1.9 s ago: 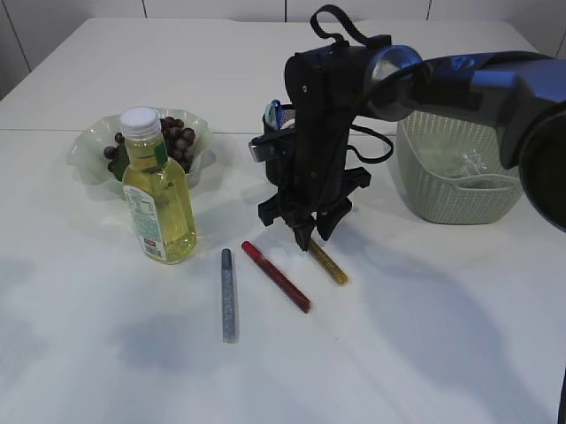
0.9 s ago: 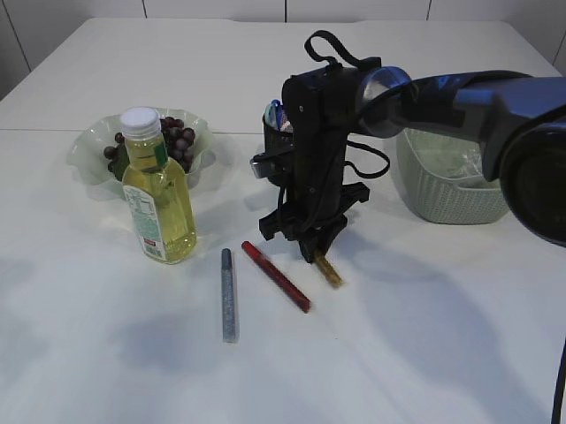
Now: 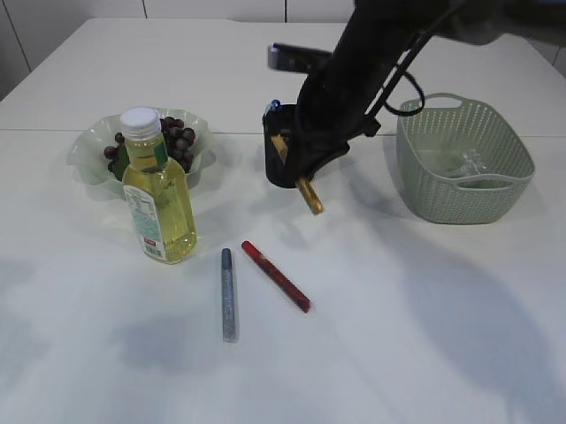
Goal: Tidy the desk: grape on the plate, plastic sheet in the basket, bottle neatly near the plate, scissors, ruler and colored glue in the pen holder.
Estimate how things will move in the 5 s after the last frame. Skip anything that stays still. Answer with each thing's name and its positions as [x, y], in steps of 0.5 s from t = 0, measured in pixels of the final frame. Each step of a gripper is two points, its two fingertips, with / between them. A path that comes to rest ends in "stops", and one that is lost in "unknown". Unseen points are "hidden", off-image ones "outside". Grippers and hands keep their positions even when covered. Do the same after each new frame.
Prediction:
gold glitter glue pen: [297, 174] [294, 85] [288, 47] [286, 91] [292, 131] [299, 144] [299, 145] hidden hidden hidden hidden
robot's right gripper: [291, 181]/[299, 180] [288, 92]/[295, 92] [286, 38]/[292, 36] [278, 65]/[284, 63] [272, 78]/[289, 72] [305, 77]/[325, 73] [298, 133]/[323, 124] [265, 174]/[291, 164] [260, 238]/[285, 227] [256, 272]/[279, 260] [259, 276]/[282, 263]

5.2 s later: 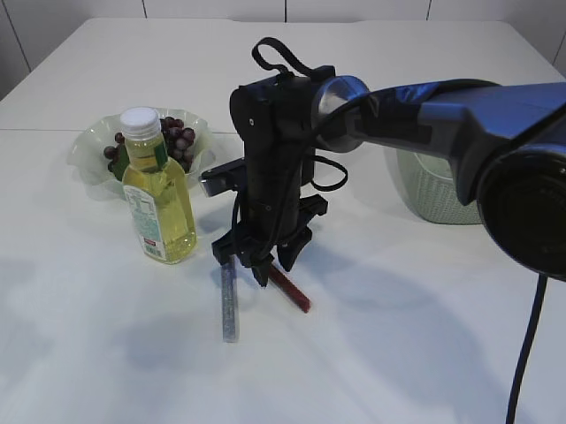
red glitter glue pen: [277, 276] [277, 277] [271, 281] [267, 197] [288, 90] [289, 64] [290, 59] [294, 122] hidden hidden hidden
robot's right gripper: [260, 279]/[282, 266] [264, 283]/[281, 273] [265, 282]/[273, 278] [259, 206]/[268, 205] [278, 94]/[284, 97] [288, 47]/[295, 47] [283, 53]/[289, 51] [280, 69]/[293, 64] [297, 66]/[313, 64] [301, 93]/[325, 92] [244, 139]/[273, 137]

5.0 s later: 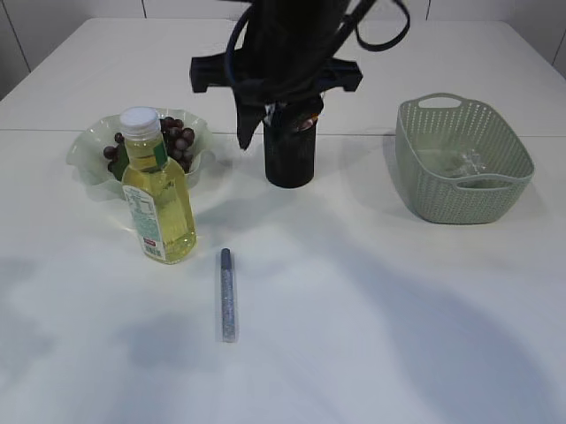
silver glitter glue pen: [228, 295] [228, 295] [228, 295] [228, 295] [228, 295] [229, 295] [231, 293] [238, 257] [259, 170] [281, 84] [288, 60]
robot's right gripper: [244, 139]/[273, 137] [220, 229]/[249, 226] [221, 260]/[249, 259] [211, 281]/[238, 282] [211, 285]/[237, 286] [216, 296]/[242, 296] [225, 298]/[234, 297] [225, 253]/[233, 252] [267, 150]/[274, 151] [292, 69]/[297, 70] [284, 59]/[288, 58]

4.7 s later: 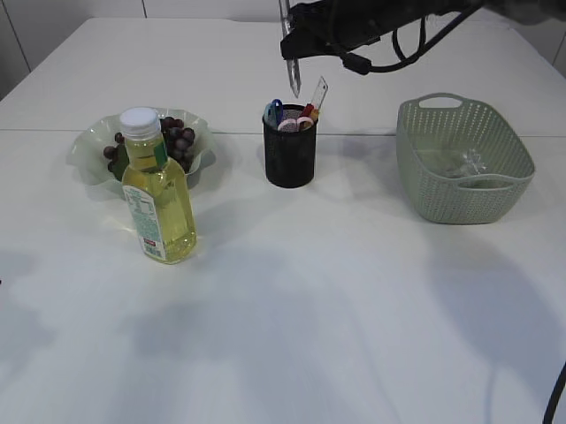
silver glitter glue pen: [290, 46] [287, 70] [284, 95] [293, 143] stops
robot's right gripper: [286, 52]/[290, 53] [289, 62]/[294, 62] [277, 69]/[289, 66] [272, 68]/[290, 65] [356, 70]/[380, 67] [416, 72]/[446, 68] [491, 60]/[526, 54] outside outside stops

